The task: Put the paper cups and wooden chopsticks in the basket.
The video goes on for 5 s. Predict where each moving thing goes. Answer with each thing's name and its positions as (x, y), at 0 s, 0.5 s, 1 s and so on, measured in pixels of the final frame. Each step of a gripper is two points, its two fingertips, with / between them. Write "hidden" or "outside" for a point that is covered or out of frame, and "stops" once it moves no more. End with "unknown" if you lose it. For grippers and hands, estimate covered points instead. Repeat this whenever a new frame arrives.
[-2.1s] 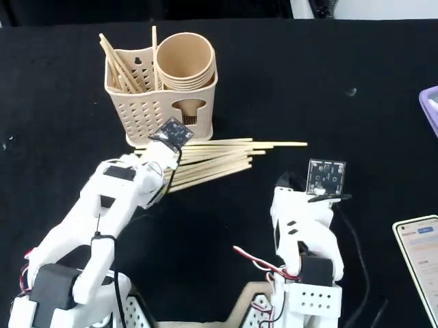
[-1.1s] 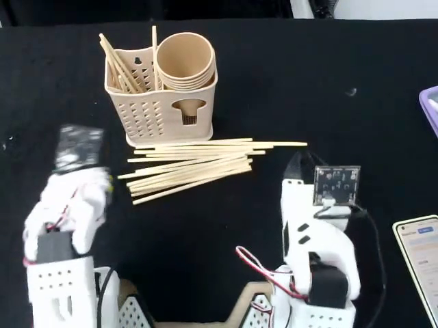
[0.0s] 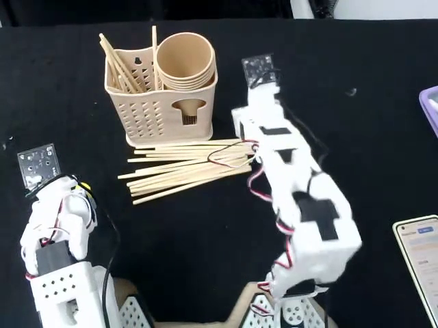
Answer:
wooden chopstick: (248, 143) (248, 143) (248, 144) (247, 151) (246, 161) (245, 161) (245, 158) (250, 174) (252, 181) stops
small bundle of wooden chopsticks: (187, 171) (187, 171) (187, 171) (187, 174) (186, 179) (186, 180) (186, 179) (187, 183) stops
pile of wooden chopsticks: (192, 167) (192, 167) (192, 168) (191, 171) (191, 176) (191, 177) (191, 177) (191, 179) stops
right gripper: (247, 127)/(261, 124) (242, 138)/(260, 134) (239, 145)/(258, 139) (237, 155)/(253, 150) (235, 169)/(246, 164) (238, 166)/(247, 163) (243, 159)/(251, 157) (238, 174)/(248, 170) (234, 192)/(245, 183) (233, 205)/(245, 189) (238, 208)/(242, 185)

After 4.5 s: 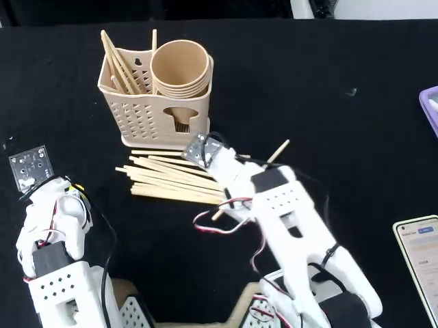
wooden chopstick: (251, 180) (251, 180) (247, 194) (253, 202) (258, 208) (259, 210) (259, 210) (259, 210) (260, 210) (261, 212) hidden
right gripper: (233, 205)/(245, 189) (238, 208)/(242, 185) (240, 205)/(242, 191) (241, 210)/(244, 194) (248, 214)/(251, 195) (257, 218)/(259, 197) (260, 219)/(260, 200) (260, 216)/(260, 205) (261, 214)/(260, 207) (260, 215)/(260, 208) (244, 215)/(246, 208)

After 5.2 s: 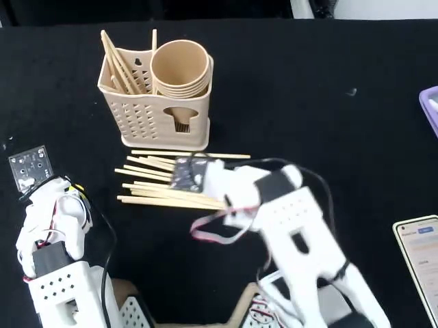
wooden chopstick: hidden (192, 195) (190, 197) (188, 199) (186, 206) (184, 216) (182, 216) (179, 212) (181, 211) (184, 210) (188, 209)
small bundle of wooden chopsticks: (187, 192) (187, 192) (187, 193) (186, 195) (187, 197) (191, 204) (192, 204) (193, 203) (195, 203) (197, 204) (200, 206)
pile of wooden chopsticks: (190, 184) (190, 184) (190, 184) (190, 184) (189, 187) (191, 189) (191, 191) stops
right gripper: (234, 215)/(236, 208) (203, 204)/(206, 195) (198, 204)/(203, 190) (194, 204)/(200, 189) (199, 207)/(204, 195) (204, 217)/(209, 204) (203, 216)/(208, 203) (200, 213)/(206, 200) (200, 212)/(206, 198) (201, 213)/(209, 196) (202, 214)/(211, 195)

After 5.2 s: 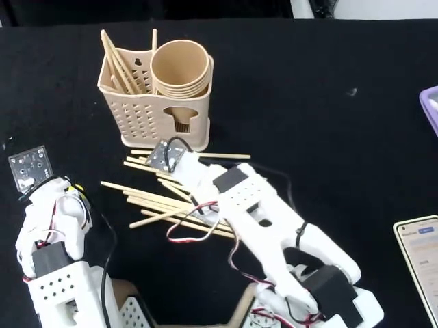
wooden chopstick: (189, 208) (189, 208) (204, 212) (212, 208) (213, 200) (222, 200) (243, 212) (243, 213) (246, 210) (245, 210) (239, 216)
right gripper: (202, 214)/(212, 194) (197, 217)/(206, 198) (197, 214)/(203, 201) (203, 210)/(208, 200) (213, 207)/(218, 197) (220, 205)/(226, 195) (223, 205)/(231, 196) (225, 207)/(233, 197) (222, 208)/(233, 193) (220, 206)/(233, 189) (217, 207)/(230, 189)

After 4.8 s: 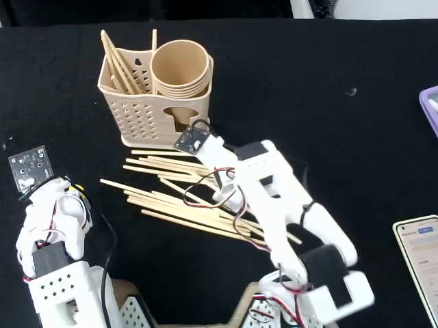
wooden chopstick: (245, 208) (230, 228) (222, 239) (220, 245) (218, 250) stops
small bundle of wooden chopsticks: (207, 208) (207, 208) (207, 203) (208, 196) (208, 189) (166, 174) (120, 98) (112, 42) (118, 64) (124, 94) (123, 95)
left gripper: (63, 200)/(73, 197) (63, 200)/(73, 197) (63, 200)/(73, 197) (63, 200)/(73, 197) (63, 200)/(73, 197) (63, 200)/(73, 197) (63, 200)/(73, 197) (63, 200)/(73, 197) (63, 200)/(73, 197) (65, 200)/(75, 197) (76, 202)/(86, 201)
right gripper: (218, 202)/(231, 183) (216, 214)/(228, 197) (217, 215)/(227, 200) (219, 208)/(227, 196) (222, 202)/(227, 193) (184, 189)/(188, 181) (124, 109)/(132, 101) (105, 39)/(115, 34) (110, 33)/(130, 29) (132, 51)/(161, 46) (209, 103)/(233, 97)

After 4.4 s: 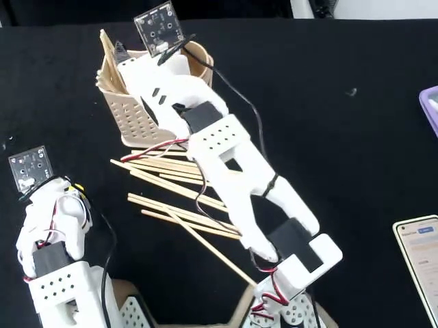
wooden chopstick: (217, 252) (217, 252) (217, 252) (217, 252) (218, 252) (220, 252) (151, 258) (159, 262) (153, 242) (144, 239) (134, 241)
left gripper: (63, 200)/(73, 197) (74, 201)/(84, 200) (85, 203)/(95, 204) (145, 226)/(157, 236) (167, 222)/(185, 234) (172, 214)/(197, 218) (162, 208)/(169, 208) (160, 204)/(167, 204) (171, 191)/(178, 194) (175, 198)/(183, 206) (175, 211)/(185, 223)
right gripper: (117, 41)/(147, 36) (194, 93)/(219, 87) (271, 145)/(291, 138) (289, 185)/(305, 184) (306, 193)/(320, 196) stops

